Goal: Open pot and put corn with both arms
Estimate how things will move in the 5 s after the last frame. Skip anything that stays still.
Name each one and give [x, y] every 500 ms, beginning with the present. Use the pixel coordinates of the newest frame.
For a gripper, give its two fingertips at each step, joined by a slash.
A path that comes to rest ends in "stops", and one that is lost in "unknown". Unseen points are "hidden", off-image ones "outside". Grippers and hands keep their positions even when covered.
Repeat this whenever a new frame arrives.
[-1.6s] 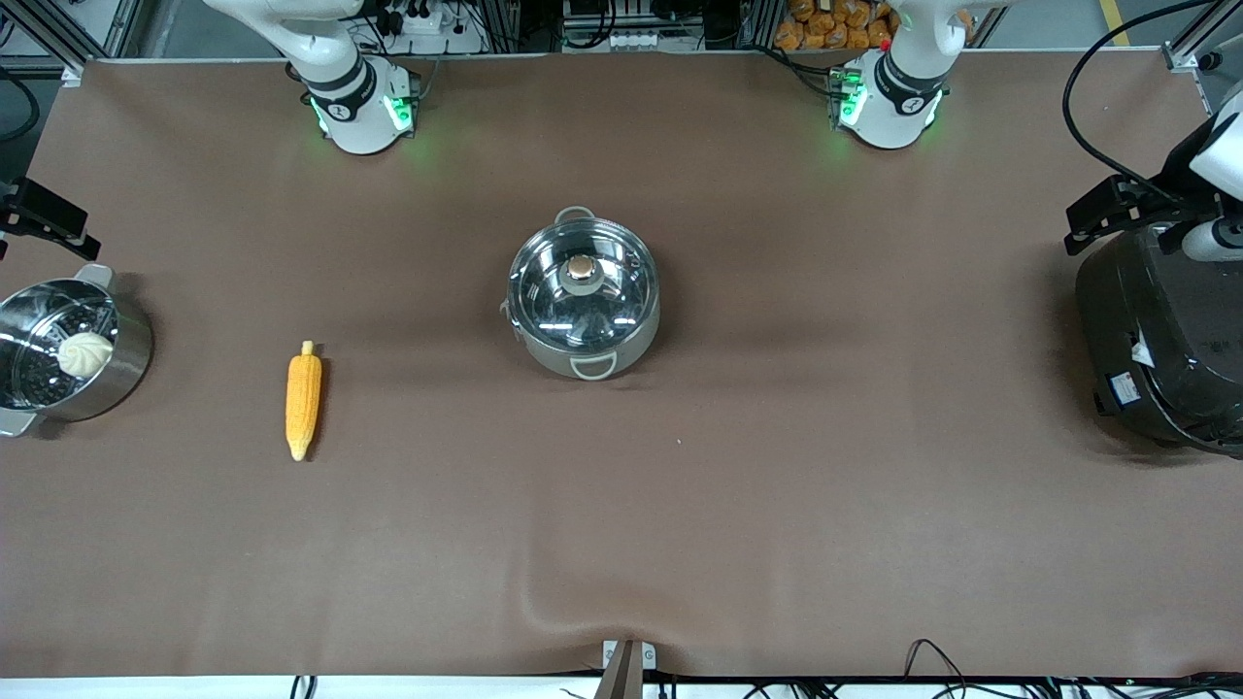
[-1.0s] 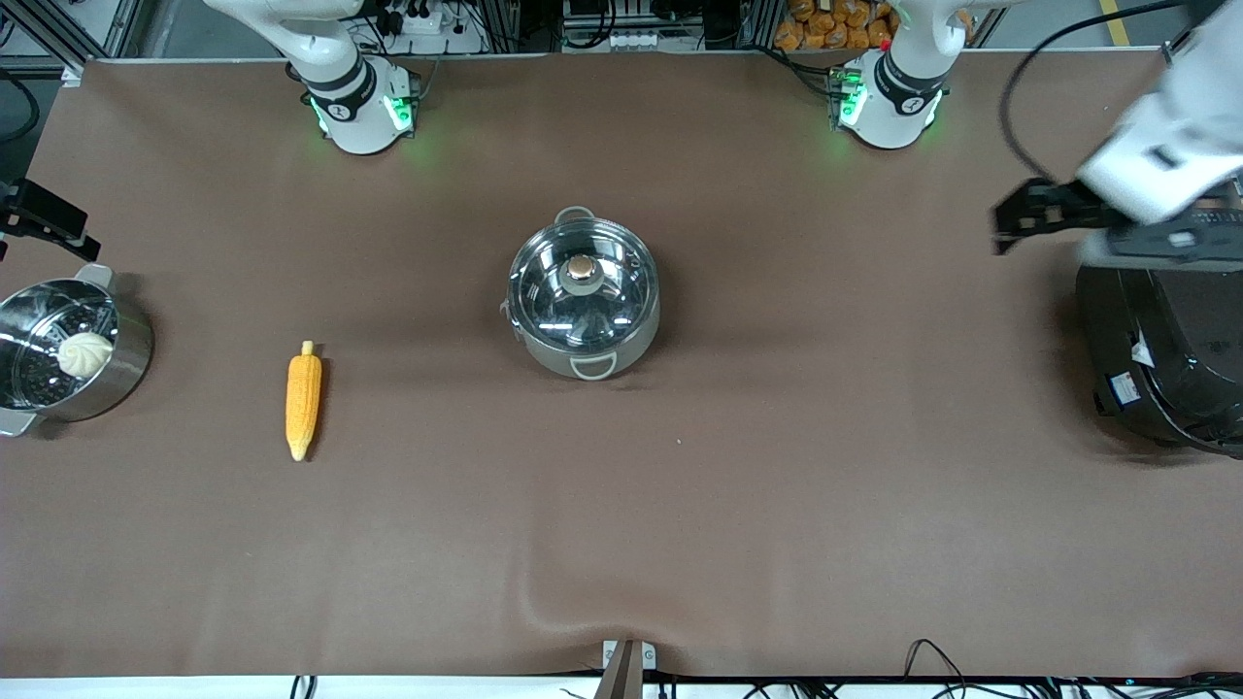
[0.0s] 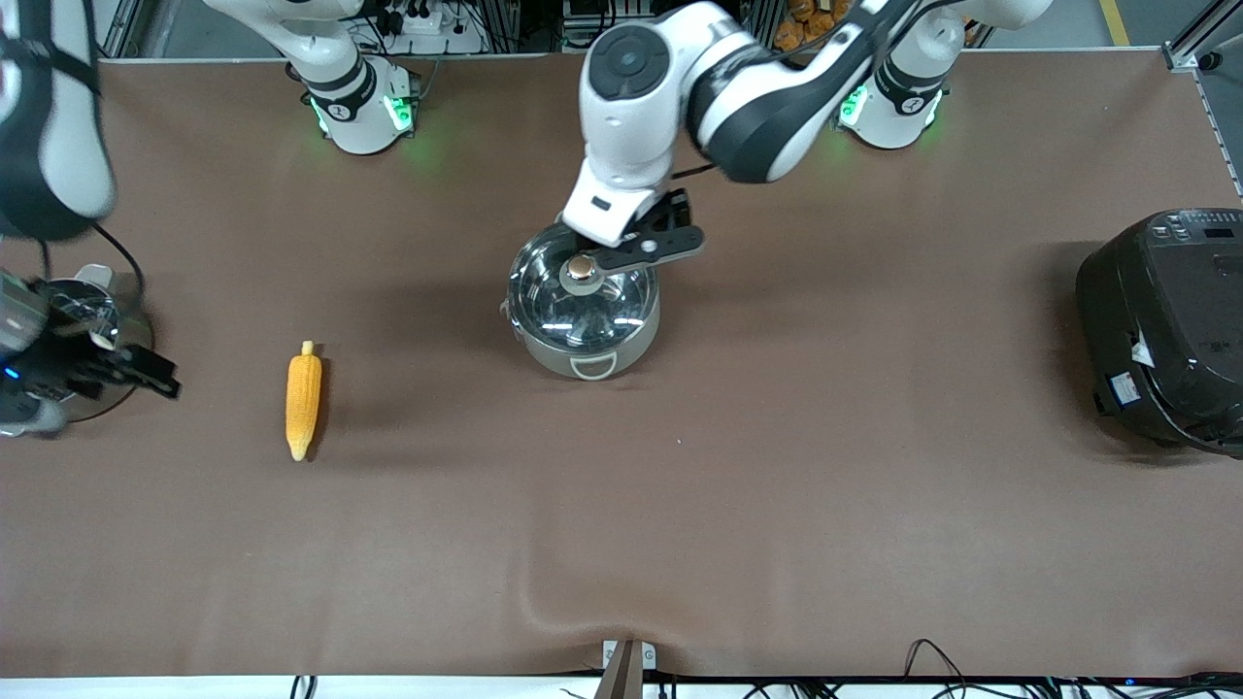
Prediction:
yellow corn cob: [303, 400] [303, 400] [303, 400] [303, 400] [303, 400] [302, 400] [294, 397] [288, 381] [357, 346] [473, 326] [559, 315]
glass pot lid with knob: [583, 282] [583, 282] [583, 282] [583, 282] [583, 281] [583, 279] [605, 272] [719, 285] [865, 334] [894, 350] [891, 345]
robot's left gripper: [596, 254]/[657, 239] [557, 268]/[612, 252] [553, 272]/[602, 258] [556, 276]/[604, 262] [565, 276]/[594, 268] [565, 276]/[593, 268] [572, 258]/[602, 249] [705, 275]/[739, 261] [866, 335]/[897, 319] [901, 352]/[927, 337] [885, 342]/[909, 329]
robot's right gripper: [102, 393]/[174, 392] [189, 416]/[250, 414] [242, 421]/[297, 418] [242, 418]/[295, 413] [269, 418]/[319, 412] [284, 418]/[319, 414] [285, 415]/[306, 413] [277, 403]/[297, 403] [335, 365]/[358, 368] [462, 343]/[484, 348] [549, 333]/[569, 338]

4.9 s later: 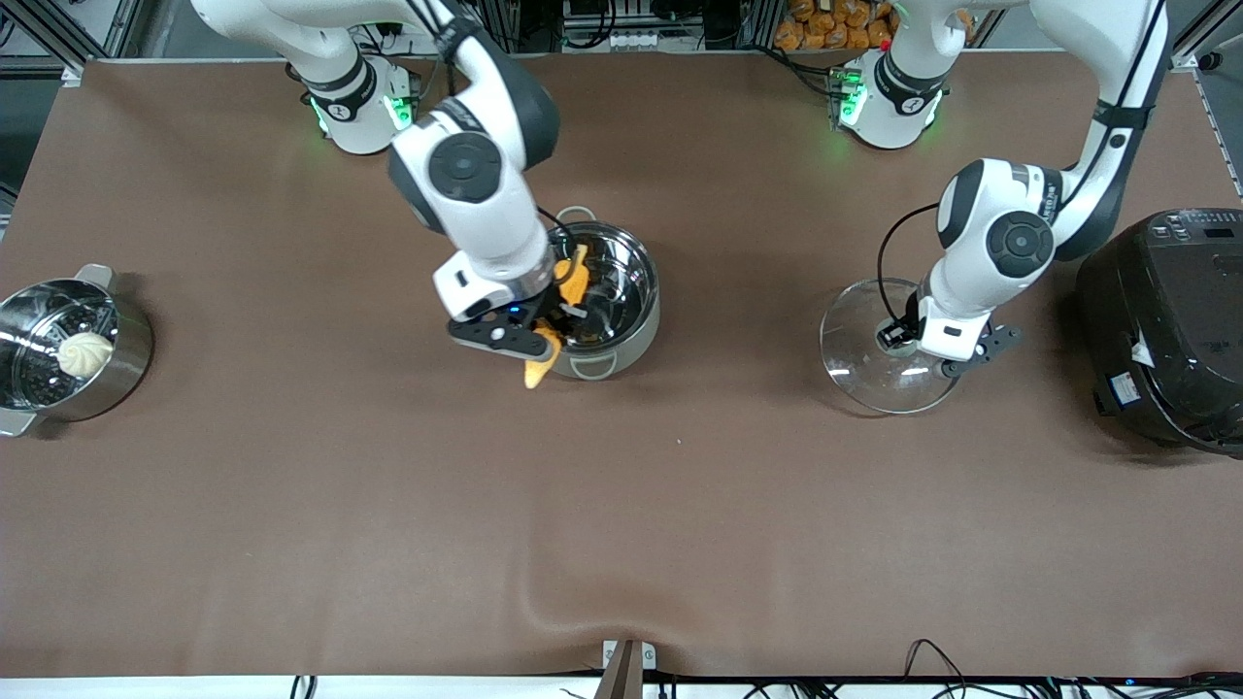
yellow corn cob: [557, 317] [568, 305] [579, 293] [590, 289] stops
robot's left gripper: [888, 344]/[911, 331] [877, 333]/[900, 320] [874, 329]/[896, 317] [870, 330]/[899, 314] [883, 334]/[932, 309] [926, 319]/[987, 291] [988, 288]/[1061, 261] [1048, 253]/[1132, 231] [1068, 219]/[1157, 202] [1056, 229]/[1138, 219] [1041, 251]/[1119, 243]
robot's right gripper: [542, 335]/[562, 339] [559, 326]/[579, 330] [562, 312]/[582, 316] [580, 296]/[599, 299] [576, 295]/[605, 299] [564, 291]/[616, 299] [456, 308]/[519, 318] [200, 298]/[273, 305] [13, 299]/[91, 301] outside/[74, 300] outside/[71, 300]

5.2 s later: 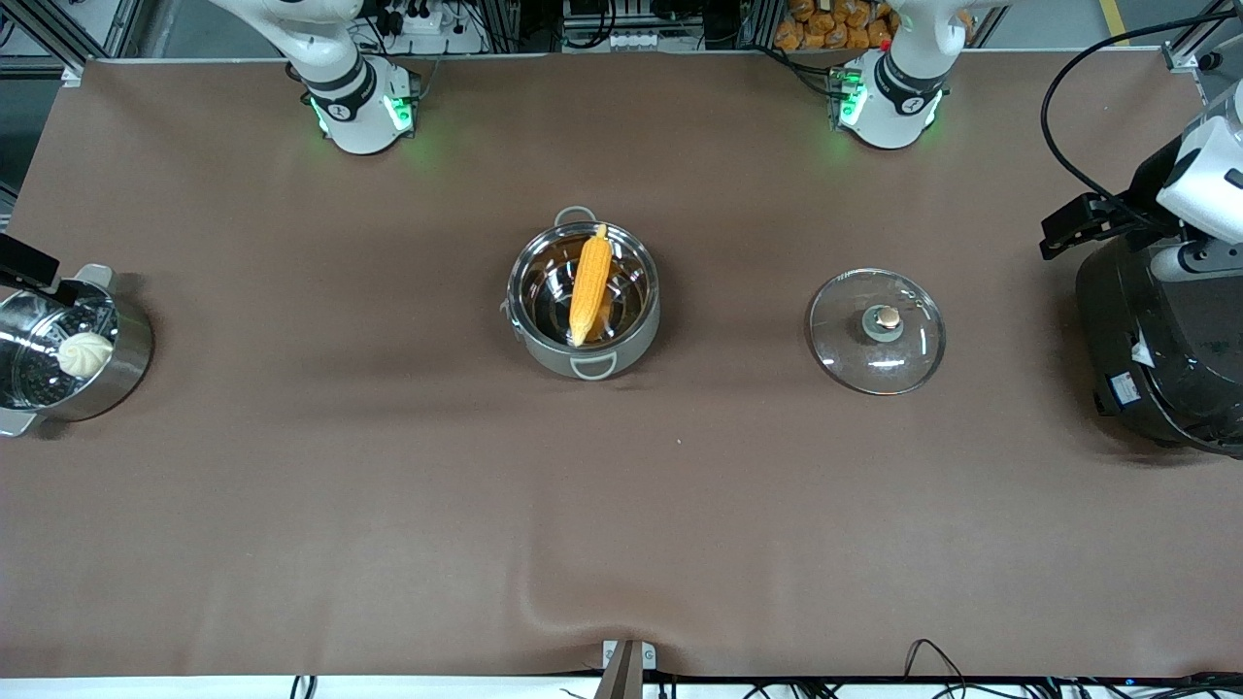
robot's right gripper: outside/[71, 300] outside/[71, 299] outside/[68, 278] outside/[70, 263] outside/[59, 239] outside/[73, 250] [16, 248]/[105, 245] [18, 248]/[107, 246] [37, 270]/[123, 268] [56, 284]/[138, 282] [57, 282]/[140, 280]

